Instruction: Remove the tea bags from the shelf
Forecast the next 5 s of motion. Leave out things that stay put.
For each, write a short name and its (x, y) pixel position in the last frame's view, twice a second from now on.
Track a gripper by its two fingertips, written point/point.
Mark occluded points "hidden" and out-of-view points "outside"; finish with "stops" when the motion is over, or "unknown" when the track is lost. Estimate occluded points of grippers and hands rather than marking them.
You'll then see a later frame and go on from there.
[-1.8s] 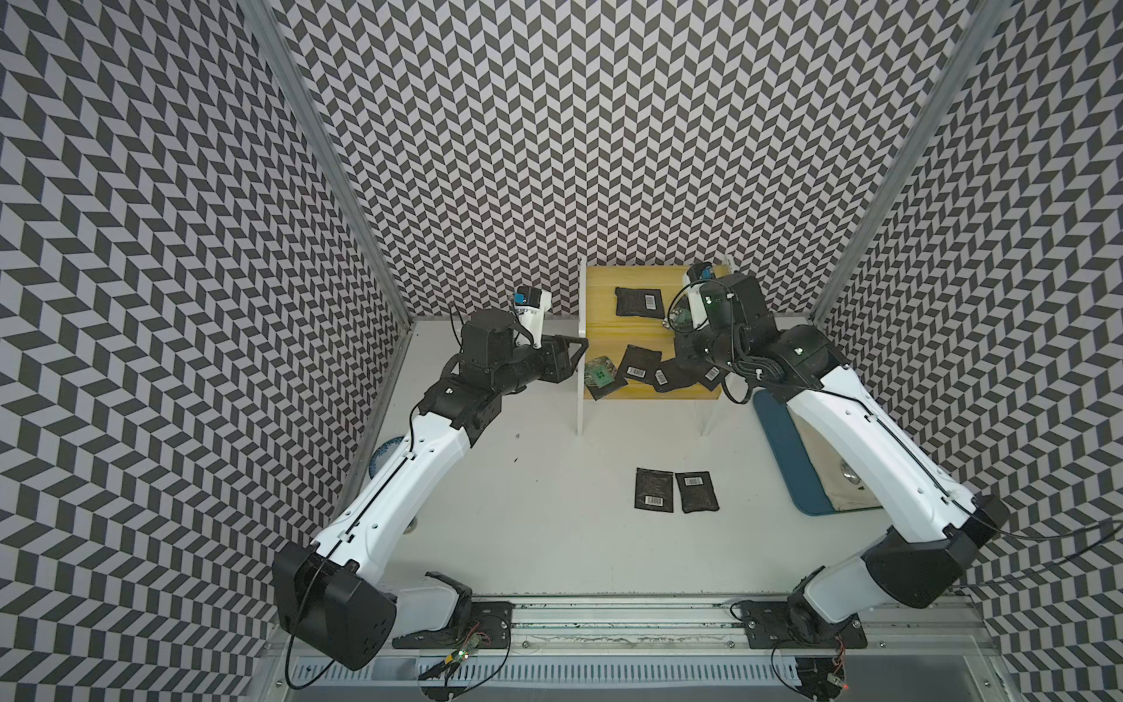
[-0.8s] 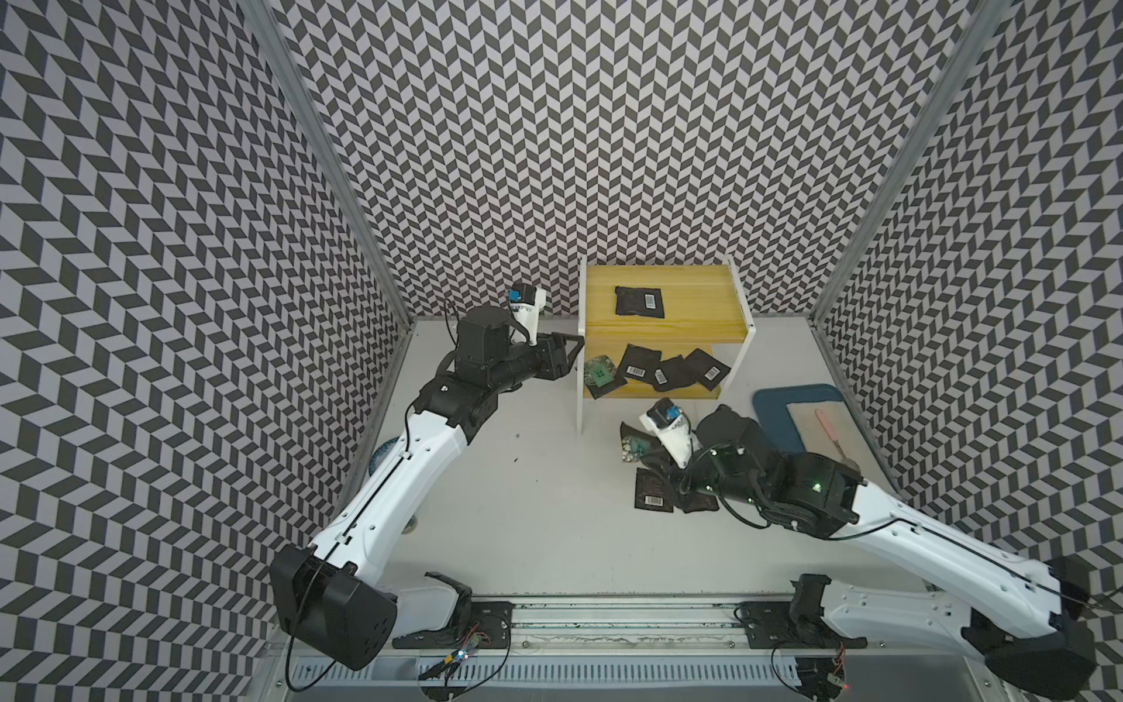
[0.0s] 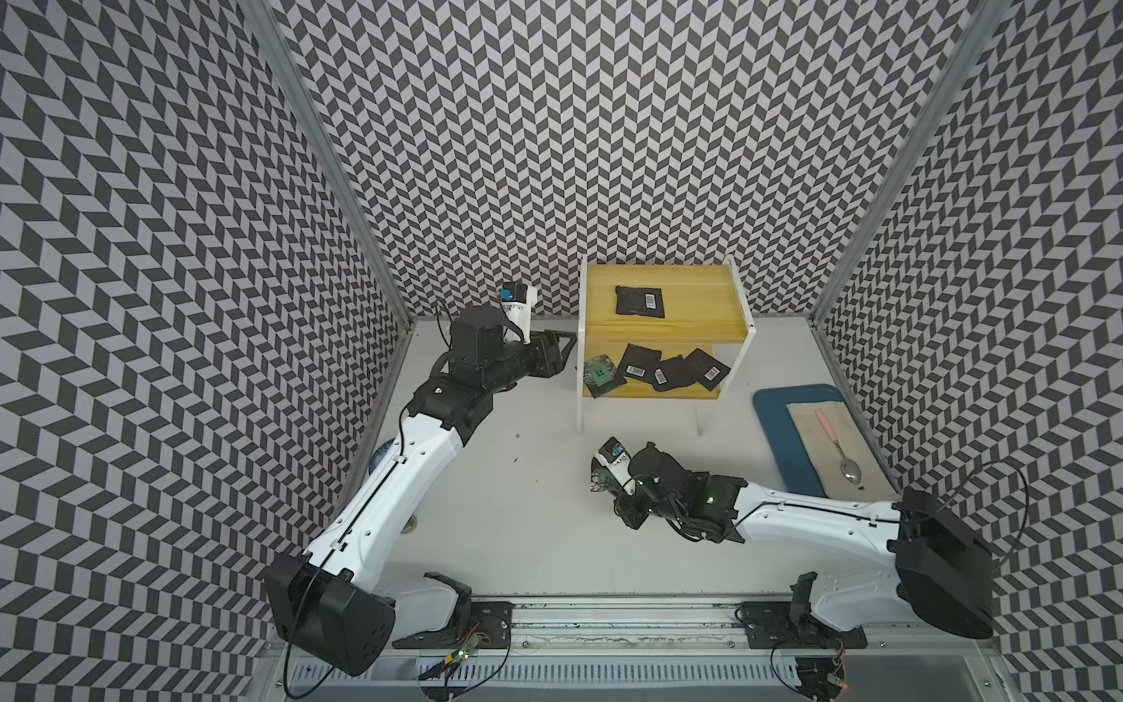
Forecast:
robot's right gripper: (609, 488)/(610, 487) (611, 492)/(612, 491) (610, 493)/(612, 491) (609, 502)/(617, 494) (606, 470)/(624, 454) (607, 413)/(639, 389) (620, 312)/(658, 302) (608, 298)/(647, 291) (603, 309)/(641, 300) (609, 310)/(636, 304) (622, 309)/(630, 307)

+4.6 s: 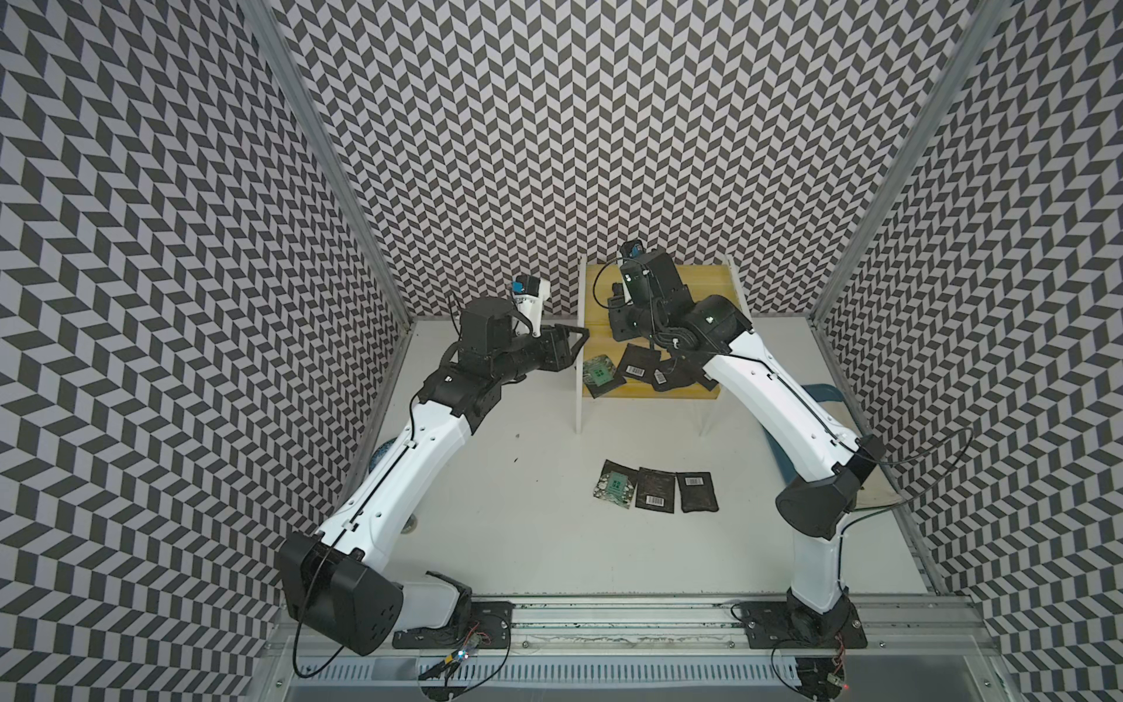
black tea bag: (632, 300) (629, 300) (628, 302) (628, 304) hidden hidden hidden (645, 309) (648, 337) (631, 400) (595, 451)
robot's left gripper: (567, 332)/(586, 332) (566, 334)/(586, 334) (566, 335)/(586, 336) (566, 335)/(585, 336) (567, 335)/(585, 336) (568, 338)/(585, 339) (567, 341)/(585, 342) (564, 341)/(583, 342) (553, 337)/(576, 337) (530, 349)/(554, 347) (511, 383)/(535, 378)
robot's right gripper: (612, 309)/(635, 304) (624, 309)/(629, 308) (637, 307)/(638, 307) (621, 304)/(653, 297) (593, 309)/(629, 300) (604, 309)/(630, 303) (623, 307)/(629, 306) (641, 305)/(645, 305) (644, 342)/(648, 340) (623, 420)/(627, 417) (591, 475)/(594, 471)

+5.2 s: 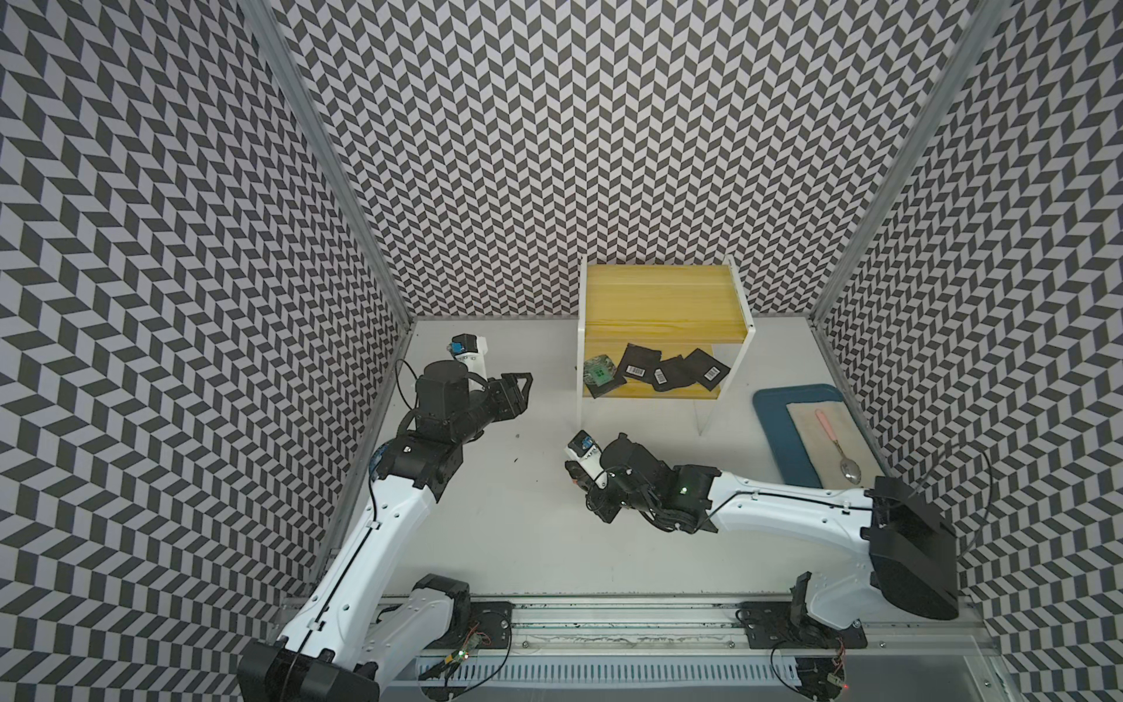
robot's left gripper: (508, 382)/(531, 377) (506, 385)/(529, 379) (506, 388)/(529, 382) (506, 389)/(530, 383) (506, 388)/(530, 383) (523, 375)/(546, 371) (545, 343)/(570, 341) (557, 327)/(584, 326) (561, 326)/(587, 325) (571, 328)/(593, 327) (571, 328)/(592, 327)
robot's right gripper: (579, 483)/(582, 479) (563, 487)/(566, 484) (557, 488)/(562, 484) (551, 492)/(563, 480) (550, 480)/(564, 467) (606, 437)/(624, 426) (694, 410)/(713, 408) (765, 376)/(783, 385) (750, 362)/(757, 376) (727, 362)/(732, 376) (715, 364)/(719, 376)

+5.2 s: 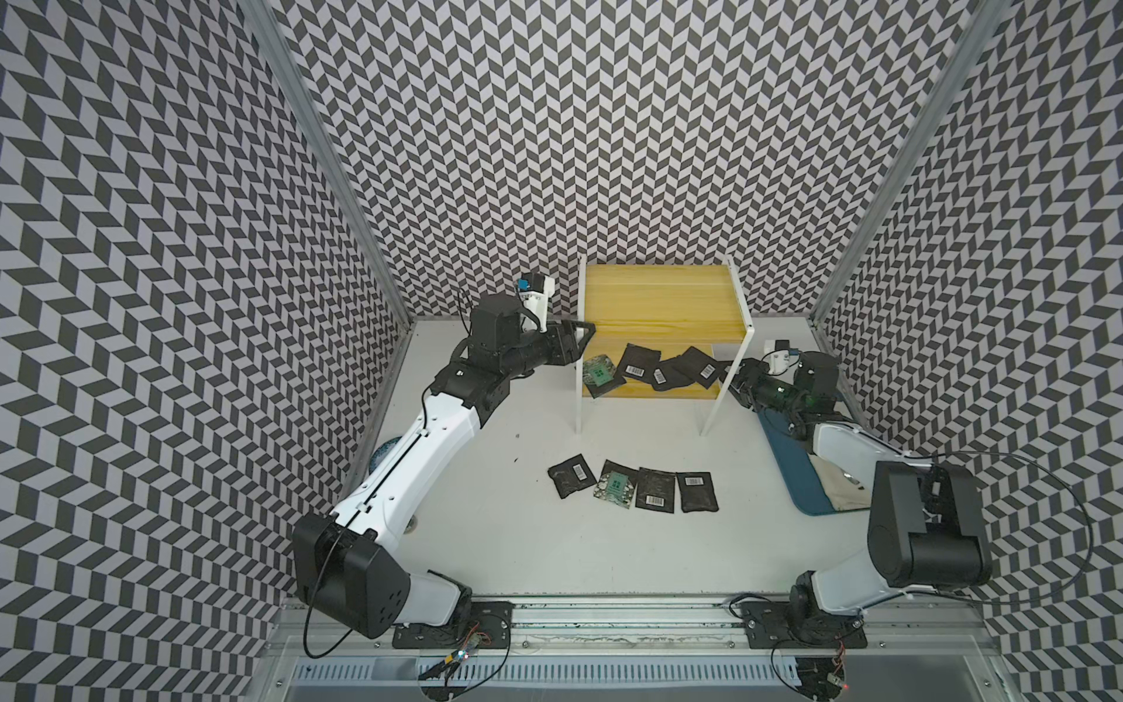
black tea bag: (698, 367) (698, 365) (709, 363) (754, 369) (763, 407) (751, 452) (745, 471) (741, 484) stops
robot's left gripper: (572, 328)/(592, 327) (571, 328)/(592, 328) (571, 329)/(592, 329) (567, 332)/(589, 331) (561, 333)/(586, 333) (556, 343)/(582, 343) (552, 350)/(579, 350) stops
robot's right gripper: (715, 364)/(719, 376) (713, 357)/(715, 363) (725, 357)/(726, 357) (773, 357)/(773, 358) (786, 397)/(786, 398) (768, 448)/(768, 449) (765, 463)/(765, 464) (761, 483)/(762, 484) (760, 484)/(762, 489) (757, 483)/(762, 497) (768, 463)/(775, 478)

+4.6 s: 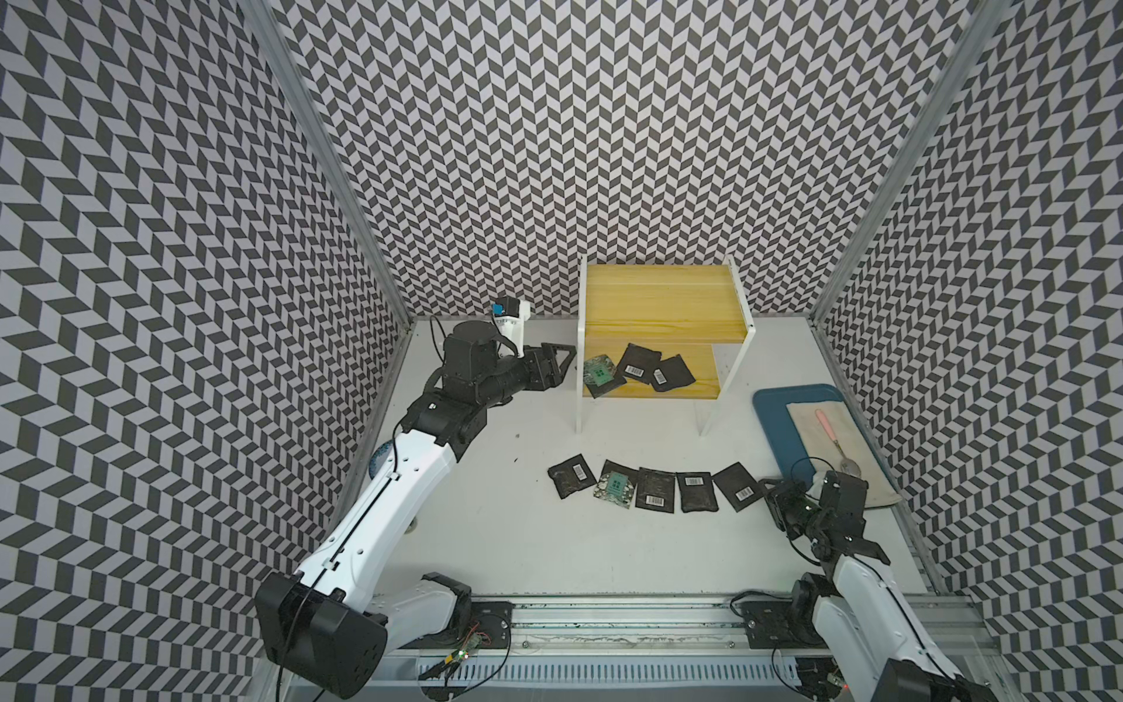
robot's left gripper: (549, 351)/(575, 351) (548, 353)/(574, 352) (550, 353)/(575, 353) (553, 352)/(578, 352) (554, 345)/(580, 345) (555, 343)/(580, 343) (556, 337)/(582, 337) (559, 328)/(585, 328) stops
robot's right gripper: (760, 481)/(765, 496) (770, 452)/(778, 466) (772, 408)/(781, 421) (722, 403)/(734, 411) (672, 410)/(684, 419) (673, 397)/(683, 409) (661, 394)/(683, 395) (657, 387)/(682, 383) (650, 386)/(676, 382) (657, 390)/(681, 386) (661, 394)/(686, 389)

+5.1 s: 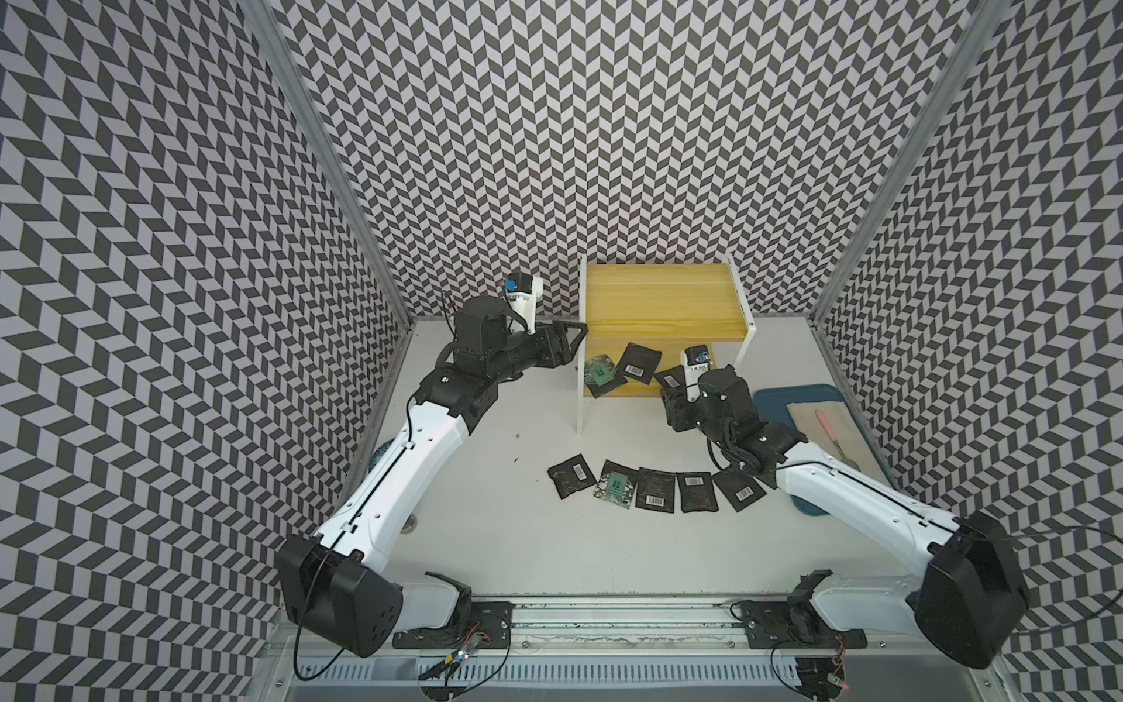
black tea bag with yellow front: (677, 379) (677, 381) (676, 381) (675, 380) (674, 377) (683, 379) (677, 390) (647, 427) (618, 465) (592, 510) (572, 541)
robot's left gripper: (560, 328)/(585, 328) (560, 328)/(586, 328) (561, 329)/(586, 329) (561, 329)/(586, 329) (561, 329)/(585, 329) (561, 330)/(585, 330) (557, 330)/(581, 330) (539, 342)/(565, 341) (523, 361)/(550, 358) (521, 368)/(548, 364) (522, 375)/(548, 371)
robot's right gripper: (662, 392)/(688, 386) (661, 392)/(689, 382) (656, 395)/(689, 380) (655, 399)/(686, 384) (666, 393)/(679, 388) (682, 386)/(683, 385) (679, 389)/(680, 389) (654, 425)/(655, 424) (612, 474)/(613, 473) (585, 520)/(585, 519) (579, 523)/(579, 522)

